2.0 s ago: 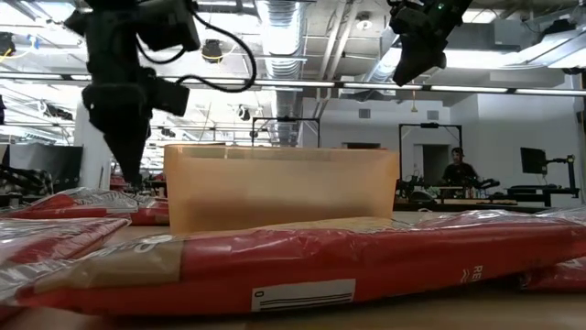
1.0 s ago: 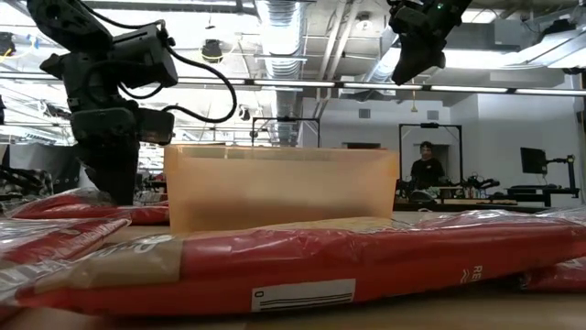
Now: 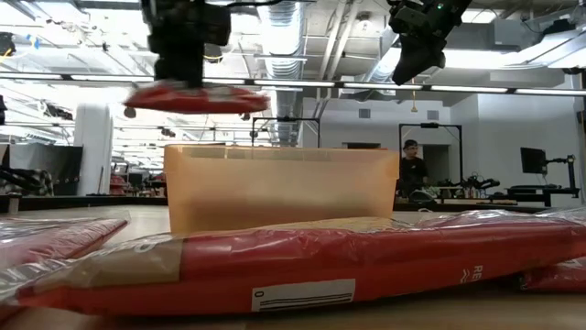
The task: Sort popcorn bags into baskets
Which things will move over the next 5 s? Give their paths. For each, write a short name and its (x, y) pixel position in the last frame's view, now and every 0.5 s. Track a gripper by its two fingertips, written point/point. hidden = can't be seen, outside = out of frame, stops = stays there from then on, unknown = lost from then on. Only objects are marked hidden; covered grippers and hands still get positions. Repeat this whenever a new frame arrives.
red popcorn bag: (197, 98) (264, 136) (275, 168) (275, 182) (275, 188) (275, 195) (274, 202) (274, 206) (273, 210) stops
robot's left gripper: (202, 97)/(202, 97) (263, 126)/(263, 126) (276, 151)/(276, 151) (270, 152)/(274, 148) (266, 153)/(269, 147) (286, 142)/(286, 142) (273, 167)/(273, 167) (270, 177)/(270, 177) (205, 114)/(205, 111) (17, 102)/(13, 69) outside
robot's right gripper: (393, 80)/(397, 84) (394, 81)/(398, 85) (396, 82)/(400, 86) (396, 82)/(399, 86) (396, 82)/(399, 86) (399, 84)/(402, 87) (400, 85)/(403, 88) (400, 85)/(403, 88) (401, 85)/(404, 89) (401, 84)/(404, 88) (399, 65)/(401, 72)

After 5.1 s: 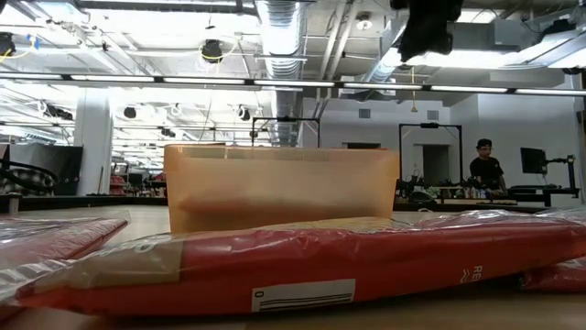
red popcorn bag: (32, 252) (32, 252) (32, 252) (32, 254) (40, 259) (73, 233) (70, 158) (67, 83) (97, 24) (259, 27) (278, 77)
red popcorn bag: (302, 263) (302, 263) (302, 263) (305, 262) (328, 255) (376, 244) (378, 246) (381, 248) stops
robot's left gripper: outside outside outside outside outside outside/(68, 191) (9, 266)/(73, 207) outside outside (238, 17)/(238, 17) (226, 77)/(225, 77)
robot's right gripper: (400, 51)/(402, 61) outside (243, 74)/(259, 92) (206, 122)/(229, 137) (200, 202)/(223, 204) (183, 225)/(208, 223) (147, 253)/(177, 250) (213, 84)/(230, 114) outside outside outside

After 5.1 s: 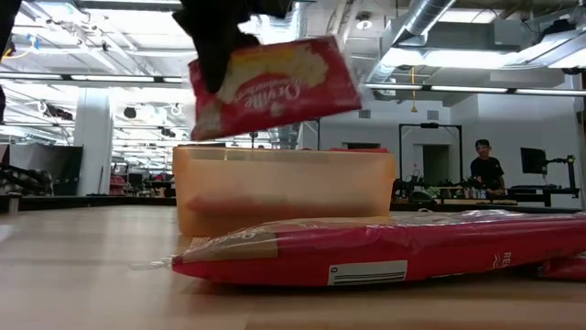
red popcorn bag: (275, 89) (287, 110) (287, 148) (285, 176) (284, 191) stops
red popcorn bag: (383, 249) (383, 249) (383, 249) (383, 249) (383, 249) (383, 249) (319, 253) (206, 258) (197, 259) (187, 259) (143, 255)
robot's left gripper: (220, 86)/(219, 86) (226, 110)/(225, 109) (225, 119)/(223, 117) (231, 130)/(218, 120) (216, 36)/outside outside (93, 185)/(120, 144) (88, 215)/(118, 173) (99, 214)/(126, 178) (90, 219)/(118, 183) (104, 228)/(135, 184)
robot's right gripper: outside outside outside outside outside (483, 78)/(476, 96) (434, 223)/(432, 223) (288, 228)/(299, 227) (272, 151)/(283, 163) (376, 263)/(378, 254) (299, 256)/(311, 252)

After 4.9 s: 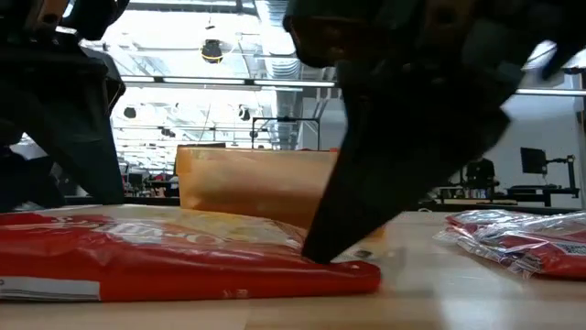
red popcorn bag: (146, 256) (128, 252) (126, 255) (118, 259) (92, 261) (80, 247) (104, 190) (184, 4) (233, 0) (220, 75) (233, 101)
robot's left gripper: (102, 227)/(132, 184) (98, 232)/(124, 183) (95, 219)/(106, 195) (117, 202)/(123, 189) (93, 225)/(123, 161) (100, 213)/(116, 180) (93, 181)/(95, 179) outside outside (225, 68)/(225, 68) (237, 92)/(237, 92)
robot's right gripper: (306, 259)/(317, 254) (270, 241)/(283, 239) (265, 213)/(277, 214) (319, 269)/(323, 265) (250, 262)/(259, 261) (223, 244)/(234, 244) (259, 68)/(266, 82) outside outside outside outside

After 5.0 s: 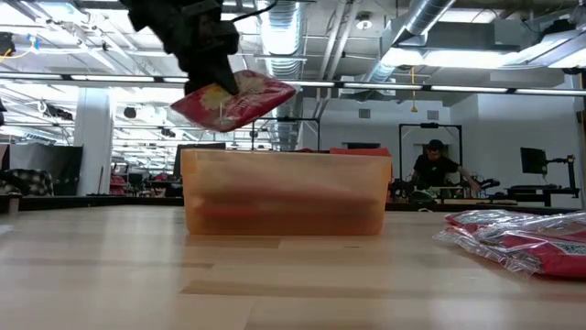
red popcorn bag: (233, 101) (244, 112) (254, 124) (271, 161) (279, 183) stops
robot's left gripper: (237, 92)/(237, 92) (257, 105)/(257, 105) (259, 125)/(259, 124) (270, 129)/(267, 123) (277, 111)/(277, 100) outside outside outside outside outside outside
robot's right gripper: outside (366, 3)/(370, 8) (366, 2)/(370, 8) (366, 2)/(370, 8) (383, 25)/(388, 29) (459, 143)/(465, 144) (430, 112)/(435, 117) outside outside/(373, 0) outside outside

